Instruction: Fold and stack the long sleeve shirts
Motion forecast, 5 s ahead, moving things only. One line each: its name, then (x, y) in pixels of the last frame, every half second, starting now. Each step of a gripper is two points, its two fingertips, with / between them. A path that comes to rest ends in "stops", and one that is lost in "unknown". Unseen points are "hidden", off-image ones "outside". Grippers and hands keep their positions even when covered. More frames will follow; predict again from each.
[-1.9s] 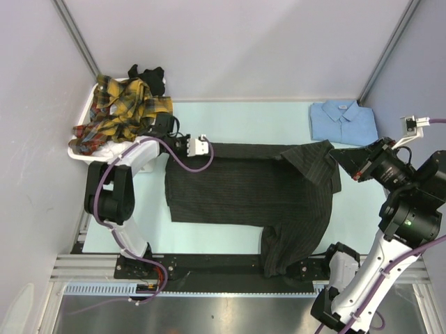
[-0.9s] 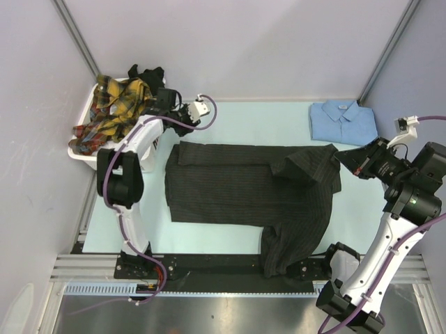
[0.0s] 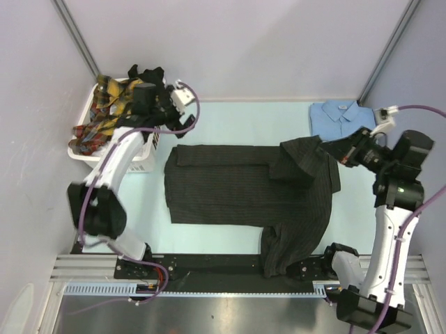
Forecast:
robot's left gripper: (181, 108)/(194, 126) (235, 138)/(243, 165) (264, 144)/(273, 171) (268, 142)/(277, 160) (268, 165)/(268, 165) (272, 176)/(272, 176) (267, 160)/(267, 160) (218, 155)/(218, 155) (205, 165)/(205, 165) (189, 160)/(189, 160) (184, 164)/(184, 164)
robot's right gripper: (320, 144)/(320, 144) (284, 144)/(284, 144) (280, 138)/(280, 138) (276, 132)/(276, 132) (297, 135)/(300, 137) (301, 138)/(307, 139) (290, 154)/(291, 154) (296, 160)/(297, 160) (297, 162)/(299, 162) (299, 165)/(300, 165) (301, 154)/(303, 153)

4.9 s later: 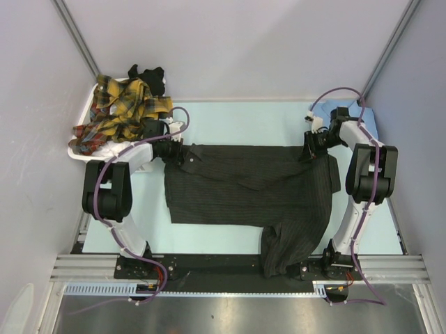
dark pinstriped long sleeve shirt: (261, 194) (261, 194) (261, 194) (261, 194) (261, 194) (261, 194) (261, 193) (259, 192) (259, 189) (259, 185) (259, 183)
robot's left gripper: (185, 163)/(185, 163) (180, 164)/(185, 165) (185, 182)/(190, 193) (180, 219)/(180, 232) (180, 217)/(181, 231) (179, 216)/(181, 229) (178, 219)/(178, 230) (178, 223)/(178, 224) (178, 210)/(178, 210) (180, 184)/(180, 184) (184, 179)/(184, 179)
robot's right gripper: (299, 161)/(301, 161) (300, 151)/(302, 150) (302, 184)/(307, 181) (327, 236)/(325, 223) (323, 242)/(319, 230) (315, 244)/(314, 243) (315, 235)/(315, 235) (315, 224)/(315, 224) (320, 206)/(320, 206) (320, 185)/(320, 185) (313, 176)/(313, 176)

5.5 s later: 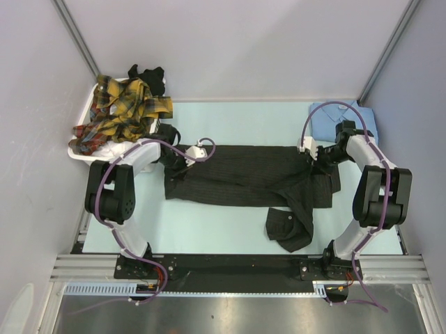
robot's left gripper: (184, 179)/(184, 179) (181, 178)/(184, 183) (229, 185)/(227, 205) (302, 206)/(292, 225) (315, 232)/(308, 240) (299, 192)/(299, 192) (264, 172)/(267, 176) (244, 154)/(251, 160) (198, 136)/(209, 145) (194, 142)/(207, 155) (188, 151)/(200, 167)
robot's right gripper: (310, 174)/(310, 174) (311, 178)/(313, 174) (313, 188)/(320, 173) (315, 197)/(325, 190) (324, 191)/(335, 188) (323, 184)/(333, 182) (310, 188)/(318, 186) (290, 204)/(295, 199) (283, 188)/(287, 184) (294, 211)/(294, 211) (248, 190)/(249, 188)

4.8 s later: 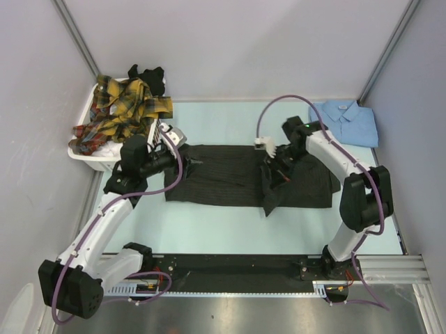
dark pinstriped long sleeve shirt: (252, 177) (252, 177) (252, 177) (252, 177) (252, 177) (252, 175) (253, 174) (255, 168) (255, 166) (254, 170) (253, 173)
robot's left gripper: (190, 146)/(202, 162) (204, 170)/(210, 190) (268, 192)/(257, 207) (267, 202)/(258, 214) (262, 209)/(262, 209) (266, 145)/(266, 145) (271, 129)/(271, 129) (260, 115)/(270, 125) (194, 102)/(215, 114) (157, 126)/(180, 133) (145, 140)/(169, 145)
robot's right gripper: (271, 188)/(271, 188) (250, 186)/(254, 182) (270, 172)/(275, 172) (280, 167)/(285, 168) (285, 168)/(290, 169) (291, 156)/(298, 154) (270, 149)/(278, 138) (277, 117)/(277, 117) (291, 92)/(291, 92) (262, 106)/(262, 106) (232, 137)/(232, 137)

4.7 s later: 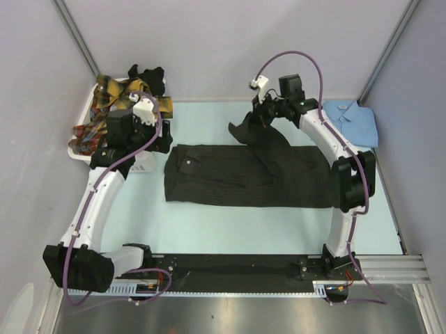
robot's left gripper: (148, 133)/(171, 139) (146, 146)/(169, 151) (196, 150)/(211, 159) (230, 125)/(240, 134) (246, 102)/(250, 105) (247, 118)/(247, 118) (235, 144)/(236, 154) (194, 168)/(202, 179) (187, 167)/(200, 168) (185, 176)/(199, 176) (178, 174)/(193, 179)
robot's right gripper: (247, 121)/(247, 121) (230, 142)/(230, 142) (237, 134)/(237, 134) (257, 113)/(257, 113) (261, 95)/(261, 95) (264, 112)/(264, 112) (258, 154)/(258, 154) (234, 173)/(234, 173) (223, 172)/(223, 172) (216, 174)/(216, 174) (202, 179)/(214, 171)

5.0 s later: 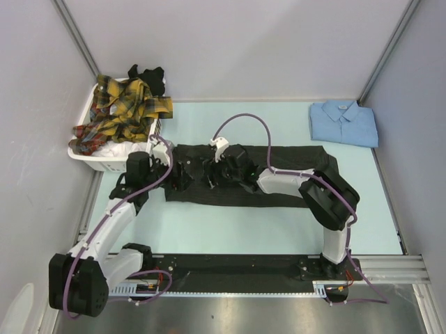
dark pinstriped long sleeve shirt: (252, 176) (252, 176) (252, 176) (243, 185) (225, 184) (218, 182) (219, 182) (219, 182) (221, 181) (223, 180) (228, 176)
robot's left gripper: (178, 174)/(193, 179) (188, 186)/(193, 203) (188, 196)/(188, 200) (197, 233)/(194, 240) (199, 204)/(202, 220) (185, 189)/(195, 199) (194, 198)/(200, 210) (198, 229)/(197, 241) (199, 230)/(197, 241) (199, 237)/(198, 242) (193, 190)/(198, 197)
robot's right gripper: (202, 179)/(214, 171) (264, 164)/(274, 158) (300, 192)/(308, 189) (298, 184)/(305, 181) (260, 150)/(264, 145) (287, 134)/(296, 129) (283, 153)/(291, 154) (288, 145)/(294, 147) (287, 144)/(294, 148) (294, 151)/(294, 151) (292, 137)/(292, 137)

